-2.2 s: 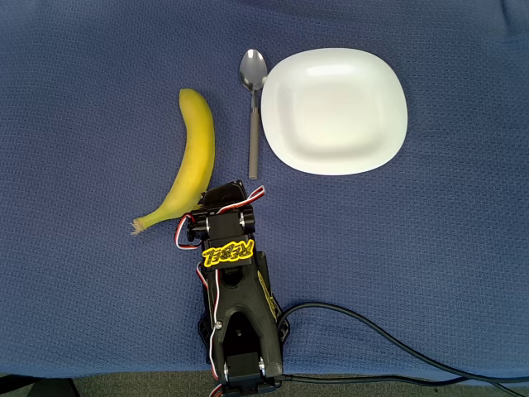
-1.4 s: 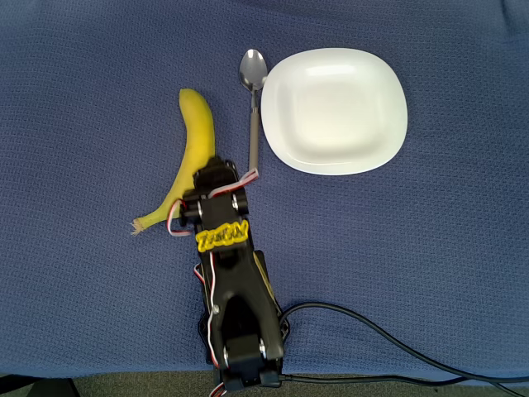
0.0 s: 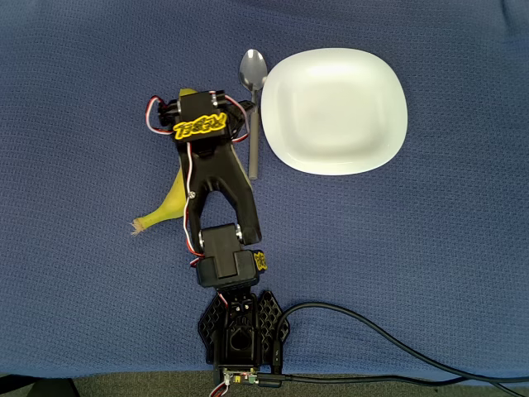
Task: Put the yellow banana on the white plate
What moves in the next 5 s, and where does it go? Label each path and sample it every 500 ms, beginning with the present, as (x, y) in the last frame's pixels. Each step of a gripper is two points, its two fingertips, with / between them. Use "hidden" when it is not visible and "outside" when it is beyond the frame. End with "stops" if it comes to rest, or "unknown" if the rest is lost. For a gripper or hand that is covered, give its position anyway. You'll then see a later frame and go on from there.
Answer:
black robot gripper: (201, 124)/(252, 104) (199, 130)/(263, 117) (187, 131)/(256, 120) (178, 132)/(248, 121) (175, 135)/(248, 126) (177, 135)/(242, 127) (177, 140)/(244, 134) (182, 144)/(236, 141) (188, 144)/(220, 141) stops

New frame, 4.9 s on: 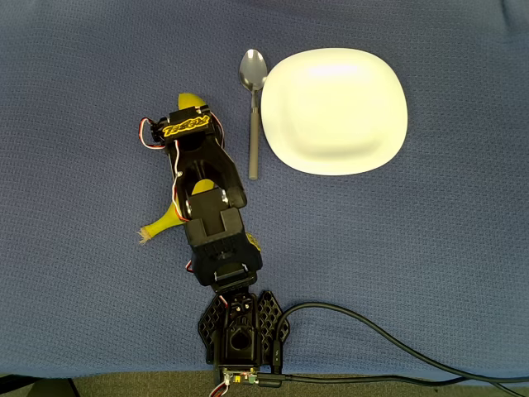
yellow banana: (197, 171) (194, 167) (192, 160) (206, 165) (235, 159) (272, 151) (304, 128) (327, 109) (338, 114) (332, 129) (330, 133)
black robot gripper: (187, 147)/(217, 142) (184, 142)/(216, 137) (182, 134)/(214, 129) (192, 137)/(226, 129) (218, 131)/(252, 119) (250, 124)/(282, 109) (278, 104)/(308, 84) (300, 88)/(328, 67) (313, 97)/(340, 77) (309, 109)/(337, 93) (309, 111)/(337, 98)

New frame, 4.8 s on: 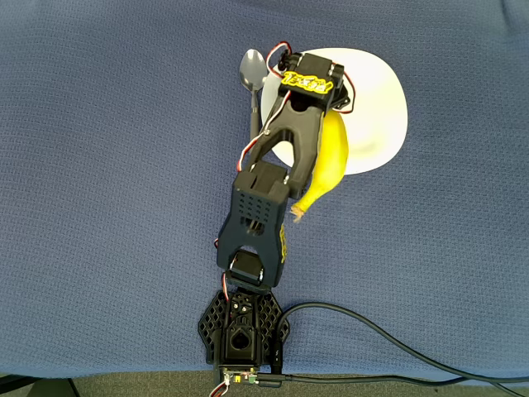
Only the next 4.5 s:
yellow banana: (329, 138) (332, 127) (347, 136) (350, 136) (354, 136) (360, 128) stops
black robot gripper: (308, 116)/(336, 103) (311, 104)/(339, 91) (329, 113)/(357, 103) (332, 112)/(360, 101) (328, 109)/(366, 97) (319, 103)/(365, 91) (301, 109)/(344, 97) (263, 125)/(302, 113) (226, 163)/(248, 155) (224, 192)/(235, 188)

